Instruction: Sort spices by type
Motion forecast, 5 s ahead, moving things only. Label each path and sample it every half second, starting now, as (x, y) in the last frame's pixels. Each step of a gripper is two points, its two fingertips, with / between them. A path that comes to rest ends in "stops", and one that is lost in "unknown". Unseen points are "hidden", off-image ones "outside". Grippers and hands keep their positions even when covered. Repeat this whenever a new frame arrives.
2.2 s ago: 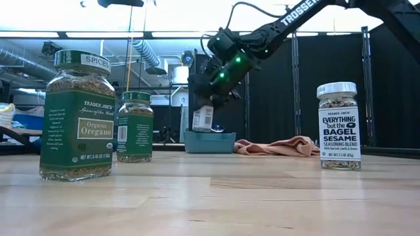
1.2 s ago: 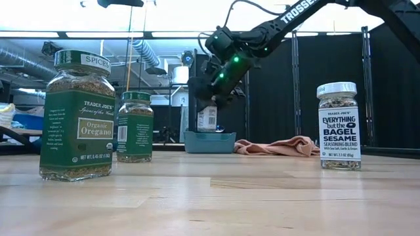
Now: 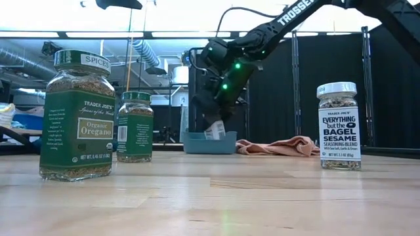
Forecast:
white-capped seasoning jar: (214, 128) (196, 119) (196, 123) (196, 128) stops
robot's right gripper: (202, 130)/(211, 129) (185, 114)/(195, 116) (188, 113)/(198, 115) (186, 128)/(197, 129) (181, 127)/(194, 129) (182, 126)/(194, 129) (193, 95)/(203, 99) (200, 90)/(200, 90) (195, 110)/(195, 110) (199, 121)/(199, 121) (213, 131)/(213, 131)

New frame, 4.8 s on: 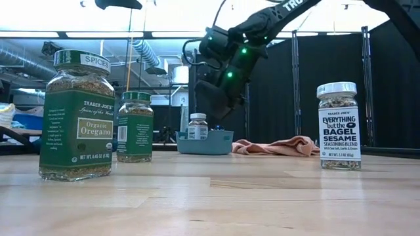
robot's left gripper: (143, 8)/outside (143, 8)/outside (143, 8)/outside (143, 8)/outside (143, 8)/outside (143, 7)/outside (143, 7)/outside (143, 7)/outside (143, 7)/outside (143, 8)/outside (135, 26)/(129, 11)
robot's right gripper: (208, 129)/(208, 129) (218, 132)/(218, 132) (225, 133)/(225, 133) (227, 133)/(227, 133) (232, 133)/(232, 133) (214, 120)/(214, 120) (217, 129)/(217, 129) (229, 137)/(229, 137) (230, 136)/(230, 136) (224, 116)/(225, 116) (227, 24)/(228, 31)

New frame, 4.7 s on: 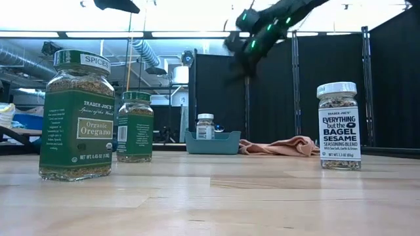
green-capped spice jar: (135, 127) (135, 127) (135, 127) (135, 127) (135, 127) (135, 127) (135, 127) (136, 127) (136, 127) (141, 124) (154, 114)
robot's left gripper: (141, 12)/outside (135, 34)/(126, 19) (149, 47)/(134, 33) (151, 66)/(134, 54) (136, 96)/(124, 87) (133, 117)/(123, 110) (133, 118)/(121, 111) (142, 128)/(132, 123) (150, 140)/(140, 135) (150, 146)/(146, 143) (163, 133)/(162, 124)
robot's right gripper: (220, 86)/(221, 87) outside/(239, 4) outside outside/(262, 4) outside/(263, 6) outside/(264, 6) outside/(265, 8) outside/(262, 5) outside/(262, 5) outside/(261, 4) (236, 17)/(242, 31)

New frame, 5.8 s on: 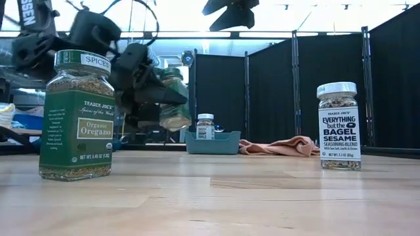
green-capped spice jar: (173, 100) (198, 85) (201, 80) (205, 75) (205, 74) (208, 71) stops
robot's left gripper: (182, 117)/(186, 103) (199, 102)/(204, 97) (206, 91)/(211, 85) (207, 91)/(211, 86) (207, 90)/(212, 85) (210, 87)/(215, 81) (211, 86)/(216, 80) (211, 86)/(216, 80) (211, 86)/(216, 80) stops
robot's right gripper: (204, 18)/(210, 34) (215, 18)/(219, 35) (223, 25)/(225, 40) (212, 40)/(215, 51) (210, 45)/(213, 59) (209, 46)/(213, 60) (209, 46)/(213, 60) (210, 45)/(212, 59) (210, 46)/(213, 61) (207, 57)/(211, 71) (206, 56)/(210, 69)

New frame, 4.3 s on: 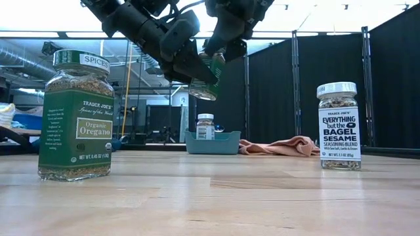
green-capped spice jar: (209, 70) (208, 71) (211, 72) (214, 72) (216, 73) (265, 54) (317, 34) hidden hidden hidden hidden
robot's left gripper: (211, 86)/(215, 81) (210, 87)/(214, 82) (209, 89)/(214, 84) (209, 89)/(214, 83) (204, 93)/(209, 86) (195, 76)/(199, 66) (169, 39)/(173, 26) (161, 34)/(166, 21) stops
robot's right gripper: (207, 56)/(211, 70) (207, 56)/(211, 70) (210, 61)/(213, 70) (212, 63)/(214, 71) (217, 59)/(218, 67) (255, 51)/(254, 58) (314, 23)/(312, 35) outside outside outside outside

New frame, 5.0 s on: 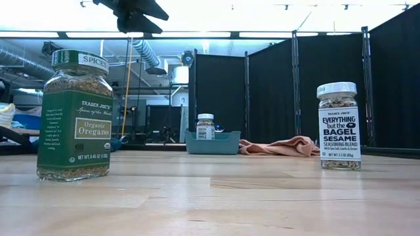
robot's left gripper: (162, 32)/(168, 19) (161, 34)/(168, 22) (159, 36)/(167, 26) (156, 38)/(167, 31) (160, 48)/(172, 42) (162, 51)/(174, 44) stops

